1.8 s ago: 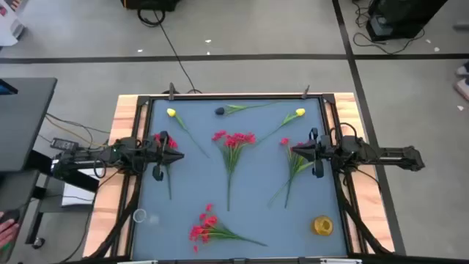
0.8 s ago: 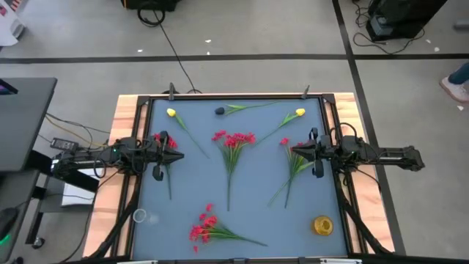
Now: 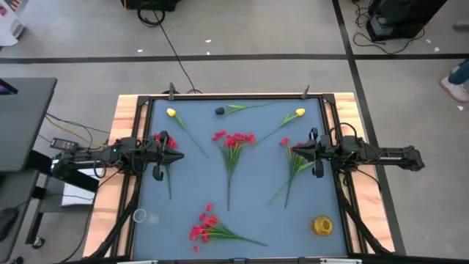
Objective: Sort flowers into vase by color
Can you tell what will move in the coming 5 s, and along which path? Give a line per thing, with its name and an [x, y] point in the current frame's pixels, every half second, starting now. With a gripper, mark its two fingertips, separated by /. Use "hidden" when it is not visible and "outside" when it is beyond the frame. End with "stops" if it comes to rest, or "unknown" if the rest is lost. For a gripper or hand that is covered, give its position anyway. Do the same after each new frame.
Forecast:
red flower bunch: [295, 160] [295, 160] [295, 160] [295, 160] [295, 160] [295, 160] [295, 159] [295, 155] [290, 146] [297, 160] [319, 188]
robot's left gripper: [184, 156]/[184, 158] [184, 156]/[184, 158] [184, 156]/[184, 158] [184, 156]/[184, 158] [184, 153]/[184, 155] [184, 153]/[184, 154] [184, 153]/[184, 154] [184, 153]/[184, 154] [185, 148]/[185, 149] [188, 149]/[188, 149] [189, 149]/[189, 150]
robot's right gripper: [293, 150]/[293, 148] [293, 150]/[293, 148] [293, 150]/[293, 148] [299, 133]/[299, 132] [280, 145]/[280, 145] [295, 175]/[298, 176] [287, 174]/[297, 176] [290, 172]/[291, 173] [290, 153]/[290, 153] [301, 180]/[301, 180] [327, 213]/[327, 213]

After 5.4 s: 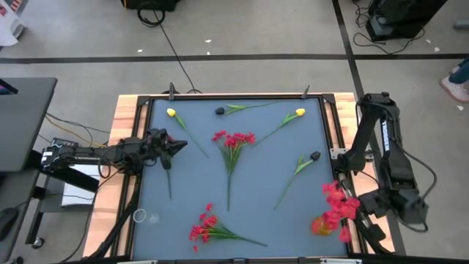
red flower bunch: [339, 211] [331, 214] [324, 216] [319, 218] [317, 218] stops
black tulip: [299, 172] [299, 172] [299, 172] [299, 172] [299, 172] [299, 172] [298, 172] [297, 172] [278, 153] [252, 130] [245, 129]
robot's left gripper: [188, 143]/[188, 143] [187, 142]/[187, 142] [187, 140]/[187, 140] [185, 137]/[185, 138] [185, 137]/[185, 138] [186, 139]/[186, 139] [188, 142]/[188, 144] [189, 149]/[189, 153] [192, 151]/[192, 157] [215, 143]/[215, 153] [244, 148]/[242, 157]
robot's right gripper: [333, 219]/[333, 219] [327, 225]/[326, 223] [331, 227]/[328, 218] [336, 208]/[336, 199] [320, 172]/[329, 171] [306, 169]/[316, 170] [292, 170]/[302, 172] [294, 172]/[298, 173] [274, 152]/[274, 152] [246, 139]/[246, 139] [243, 141]/[243, 140]

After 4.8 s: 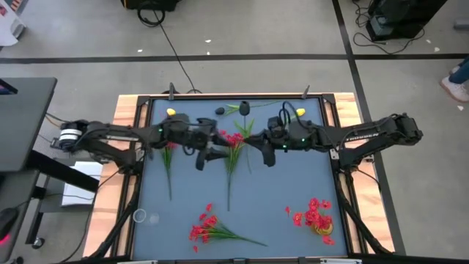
black tulip: [245, 130] [245, 128] [245, 132] [255, 128] [291, 142] [321, 176] [332, 199] [329, 205] [324, 207] stops
robot's left gripper: [235, 146]/[232, 156] [247, 145]/[245, 154] [246, 146]/[246, 147] [246, 145]/[245, 148] [244, 144]/[243, 152] [245, 158]/[243, 167] [247, 161]/[246, 170] [248, 155]/[248, 164] [248, 154]/[248, 163] [242, 153]/[244, 160] [220, 145]/[225, 149]
robot's right gripper: [244, 140]/[244, 140] [243, 139]/[243, 139] [243, 138]/[243, 138] [249, 134]/[249, 134] [291, 150]/[291, 150] [327, 189]/[327, 189] [332, 210]/[332, 210] [331, 217]/[328, 213] [337, 222]/[328, 212] [323, 194]/[322, 185] [302, 171]/[306, 166]

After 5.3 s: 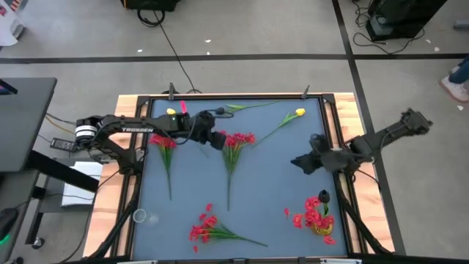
red flower bunch: [232, 154] [232, 154] [232, 154] [235, 153] [243, 129] [251, 107] [267, 116] [293, 133] [317, 149] [340, 165] [341, 186]
robot's left gripper: [216, 137]/[222, 140] [224, 156]/[230, 158] [226, 169]/[232, 170] [227, 169]/[230, 169] [240, 154]/[240, 155] [244, 124]/[244, 124] [244, 130]/[244, 130] [241, 130]/[241, 137] [243, 142]/[244, 148] [243, 150]/[245, 156] [243, 147]/[245, 153]
robot's right gripper: [290, 161]/[295, 159] [266, 146]/[271, 146] [262, 149]/[267, 146] [263, 153]/[268, 149] [257, 149]/[261, 146] [249, 127]/[251, 122] [245, 122]/[246, 121] [274, 135]/[275, 134] [317, 166]/[317, 166] [340, 191]/[339, 191] [336, 206]/[335, 206]

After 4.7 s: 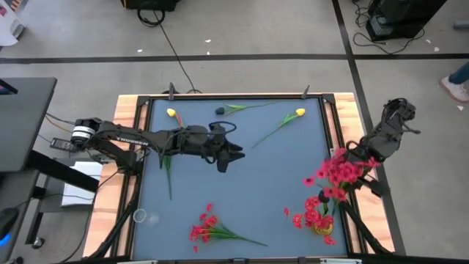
black tulip: [325, 205] [325, 205] [329, 213] [326, 207] [322, 203] stops
red flower bunch: [339, 177] [342, 192] [351, 210] [356, 213] [351, 210] [345, 208] stops
robot's left gripper: [243, 149]/[245, 155] [243, 144]/[246, 149] [243, 138]/[246, 144] [243, 136]/[245, 142] [242, 129]/[244, 136] [240, 123]/[241, 129] [234, 112]/[235, 118] [229, 104]/[229, 110] [228, 102]/[228, 108] [228, 102]/[228, 109] [224, 102]/[225, 108]
robot's right gripper: [337, 200]/[337, 199] [337, 210]/[334, 209] [360, 226]/[346, 219] [366, 224]/[354, 218] [362, 214]/[352, 206] [353, 204]/[346, 195] [331, 181]/[329, 172] [309, 150]/[312, 143] [284, 127]/[290, 123] [273, 127]/[280, 124] [268, 128]/[274, 125]

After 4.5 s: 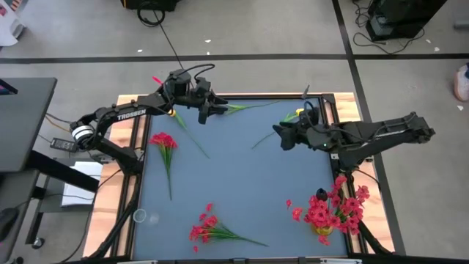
black tulip: [239, 109] [239, 109] [239, 109] [239, 109] [239, 109] [238, 108] [239, 114] [240, 124] [244, 136] [255, 143] [265, 144]
robot's left gripper: [228, 102]/[228, 109] [224, 102]/[225, 108] [227, 109]/[229, 114] [229, 103]/[231, 109] [225, 107]/[226, 113] [224, 108]/[224, 109] [221, 107]/[221, 108] [227, 112]/[226, 113] [237, 128]/[236, 128] [253, 134]/[251, 134] [261, 134]/[260, 134]
robot's right gripper: [273, 127]/[280, 124] [268, 128]/[274, 125] [266, 130]/[272, 128] [265, 134]/[270, 132] [265, 136]/[270, 133] [266, 135]/[270, 132] [266, 137]/[270, 134] [268, 141]/[274, 137] [268, 152]/[272, 147] [266, 152]/[269, 146] [264, 152]/[265, 148]

